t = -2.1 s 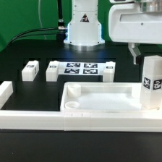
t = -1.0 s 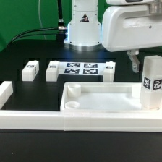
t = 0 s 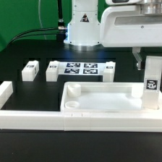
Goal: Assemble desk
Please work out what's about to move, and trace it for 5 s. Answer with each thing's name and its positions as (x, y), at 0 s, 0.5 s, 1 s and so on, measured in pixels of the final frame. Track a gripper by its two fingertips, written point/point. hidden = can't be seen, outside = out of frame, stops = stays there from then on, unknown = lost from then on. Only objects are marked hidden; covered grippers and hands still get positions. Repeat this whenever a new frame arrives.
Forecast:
gripper: (147, 69)/outside (146, 68)/(159, 70) (147, 67)/(157, 70) (139, 67)/outside (136, 68)/outside (140, 70)/outside (146, 70)/outside (147, 69)/outside (145, 68)/(160, 69) (149, 66)/(160, 69) (141, 66)/outside

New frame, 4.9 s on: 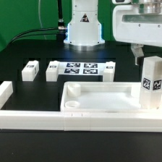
white square tabletop: (111, 101) (111, 101) (111, 101) (111, 101) (109, 100) (103, 96) (100, 94) stops
white table leg with tags: (152, 83) (152, 83) (152, 83) (152, 83) (150, 83) (139, 82) (133, 82) (134, 82) stops
gripper: (144, 66)/outside (140, 69)/outside (139, 72)/outside (146, 72)/outside (147, 71)/(161, 71) (133, 70)/(147, 71) (122, 68)/(147, 73) (132, 54)/outside (126, 49)/(157, 50) (119, 50)/(148, 50) (114, 54)/(142, 55)

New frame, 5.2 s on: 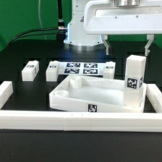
gripper: (113, 55)/(141, 55) (101, 63)/(125, 64) (96, 63)/(120, 65) (92, 64)/(116, 67) (95, 65)/(119, 67) (94, 65)/(117, 66) (97, 64)/(120, 65) (95, 68)/(118, 69) (96, 71)/(118, 72) (102, 72)/(112, 72) (100, 69)/(110, 70)

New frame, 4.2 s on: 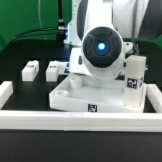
white table leg with tags: hidden hidden (103, 56) (103, 56) (101, 54) (98, 53) (94, 51) (93, 55) (77, 52) (65, 58) (62, 57)
gripper: (96, 71)/(118, 73) (102, 72)/(111, 72) (99, 61)/(109, 61) (98, 53)/(109, 53) (94, 50)/(106, 49) (93, 51)/(105, 50) (88, 40)/(100, 39) (87, 42)/(99, 42) (71, 37)/(85, 37) (58, 42)/(72, 43) (55, 41)/(69, 41)

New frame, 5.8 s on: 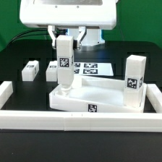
white table leg with tags: (65, 64) (60, 64) (60, 65) (62, 67) (62, 69) stops
gripper: (60, 48)/(73, 48) (55, 49)/(67, 49) (54, 49)/(67, 50) (57, 54)/(69, 55) (56, 55)/(69, 56) (54, 55)/(73, 57) (51, 51)/(80, 52) (52, 35)/(83, 35) (51, 42)/(81, 41) (45, 45)/(75, 43) (45, 48)/(75, 48)

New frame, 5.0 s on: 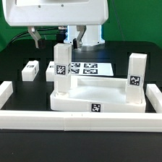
white square tabletop: (98, 94) (98, 94) (99, 94) (101, 94) (104, 94) (107, 93) (108, 93) stops
white table leg with tags: (136, 79) (136, 79) (136, 79) (139, 78) (142, 77) (145, 76) (147, 76) stops
white table leg with tags: (63, 70) (63, 70) (62, 70) (64, 70) (67, 70) (70, 71) (72, 71) stops
gripper: (45, 48)/(75, 48) (49, 52)/(73, 52) (54, 52)/(67, 52) (56, 52)/(67, 53) (57, 52)/(63, 54) (65, 52)/(65, 55) (69, 51)/(69, 55) (63, 52)/(77, 56) (60, 53)/(85, 55) (60, 56)/(91, 54) (63, 57)/(81, 56)

